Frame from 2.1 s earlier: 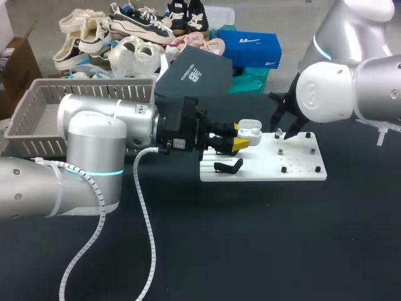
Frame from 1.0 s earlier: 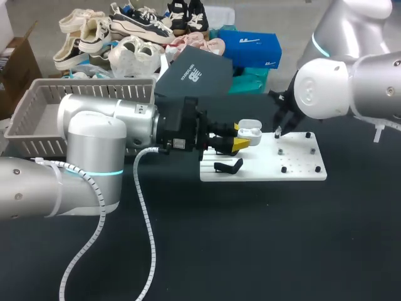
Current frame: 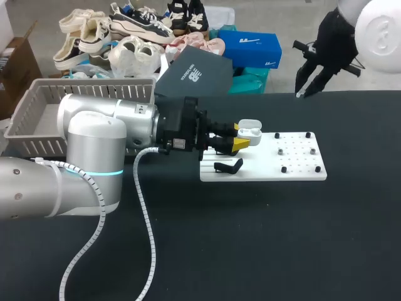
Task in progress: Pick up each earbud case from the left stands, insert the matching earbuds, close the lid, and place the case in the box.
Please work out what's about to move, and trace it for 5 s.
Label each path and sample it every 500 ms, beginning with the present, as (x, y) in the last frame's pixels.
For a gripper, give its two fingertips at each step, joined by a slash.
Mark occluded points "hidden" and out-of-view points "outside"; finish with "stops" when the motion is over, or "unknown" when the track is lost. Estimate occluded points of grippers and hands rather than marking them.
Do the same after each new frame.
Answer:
white earbud: (300, 93) (278, 101) (256, 108) (250, 110) (244, 109) (246, 119) (245, 123) (246, 127) stops
robot's right gripper: (299, 92)/(305, 95) (274, 93)/(280, 94) (254, 106)/(261, 108) (251, 111)/(258, 112) (242, 111)/(247, 111) (244, 121)/(250, 120) (242, 122)/(248, 122) (244, 127)/(249, 127) stops

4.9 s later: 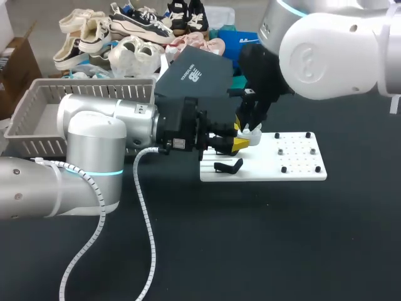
robot's right gripper: (243, 129)/(249, 128) (243, 131)/(249, 131) (235, 130)/(252, 128) (236, 124)/(264, 121) (254, 132)/(283, 129) (255, 135)/(282, 133) (253, 133)/(280, 132) (252, 113)/(290, 115) (253, 108)/(292, 110) (254, 120)/(292, 123) (255, 124)/(293, 128)

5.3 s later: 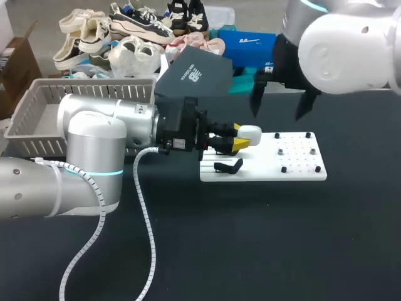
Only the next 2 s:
white earbud case: (249, 135) (219, 125) (189, 115) (154, 113) (139, 102)
robot's left gripper: (248, 135)/(248, 143) (221, 119)/(223, 126) (185, 116)/(189, 122) (148, 115)/(155, 120) (132, 105)/(140, 109)
robot's right gripper: (257, 114)/(296, 117) (273, 114)/(312, 113) stops

